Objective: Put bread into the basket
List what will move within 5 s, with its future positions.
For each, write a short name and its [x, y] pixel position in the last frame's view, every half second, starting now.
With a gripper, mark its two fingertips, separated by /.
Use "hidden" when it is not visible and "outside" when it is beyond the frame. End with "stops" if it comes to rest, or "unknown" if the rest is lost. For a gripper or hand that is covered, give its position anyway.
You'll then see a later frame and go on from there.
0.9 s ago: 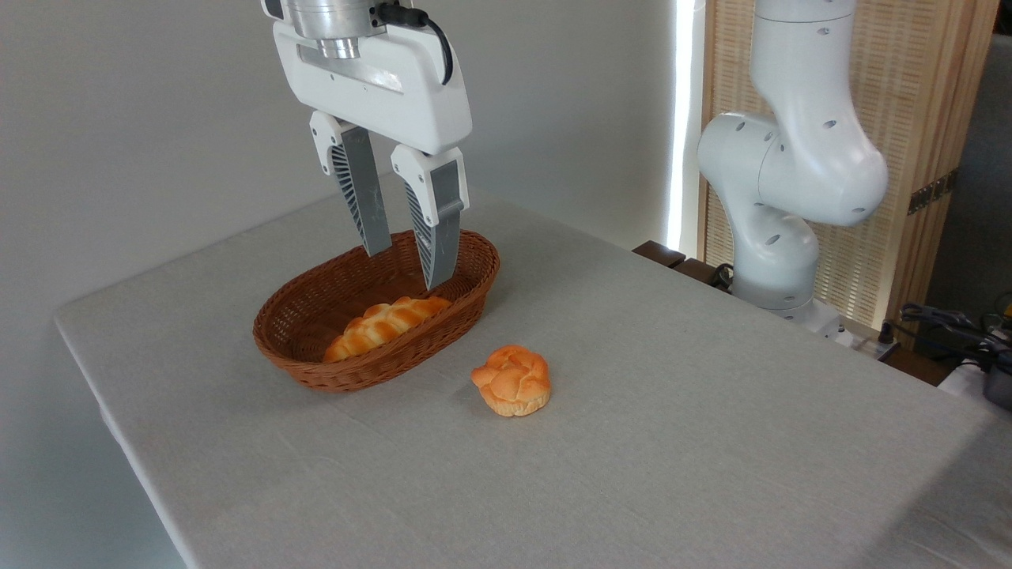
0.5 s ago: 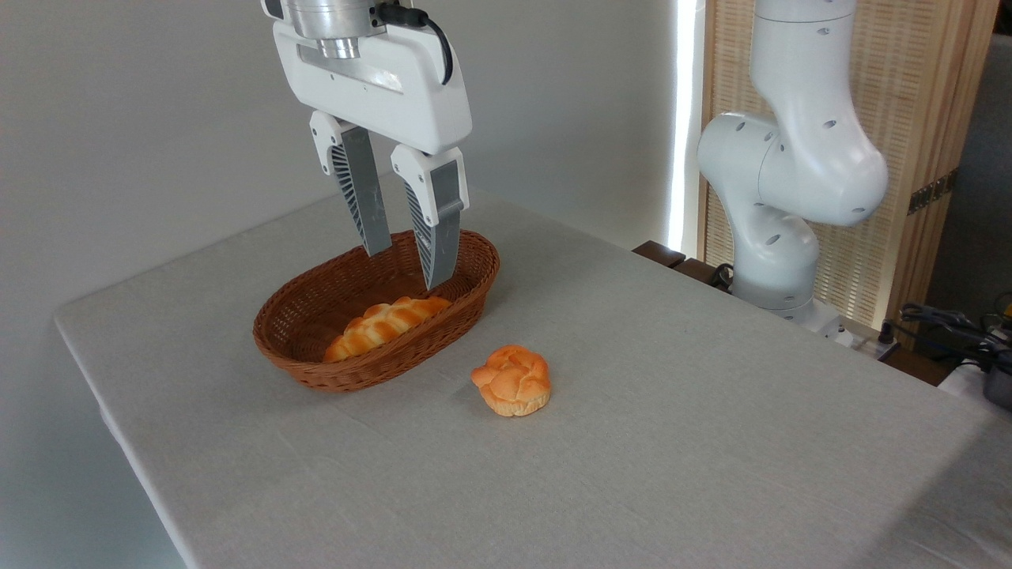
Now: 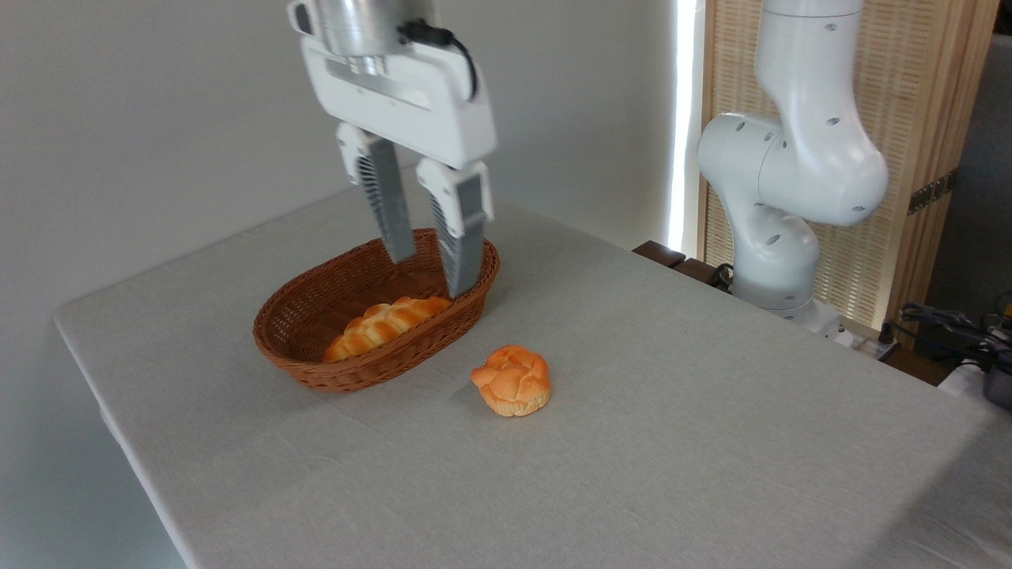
round orange bread roll: [512, 381] [512, 381] [512, 381] [512, 381] [512, 381] [512, 381] [431, 307] [381, 268] [405, 269] [424, 265] [428, 275]
white gripper with gray fingers: [403, 259]/[462, 294] [506, 296]/[552, 335] [503, 343]/[536, 382] [492, 348]/[525, 392] [496, 358]/[521, 390] [500, 368]/[517, 387] [420, 292]/[435, 309] [370, 254]/[383, 269] [394, 257]/[408, 273] [413, 255]/[427, 271] [399, 243]/[423, 272]

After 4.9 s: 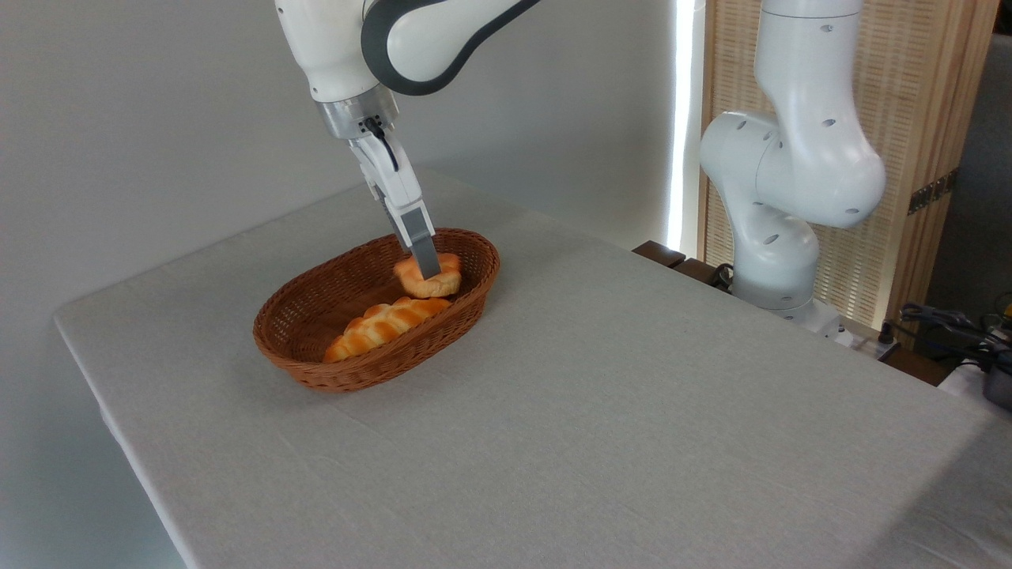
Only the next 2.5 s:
white gripper with gray fingers: [408, 248]/[432, 277] [362, 221]/[387, 254] [338, 218]/[381, 251] [361, 231]/[416, 266] [366, 236]/[423, 270] [372, 241]/[430, 274]

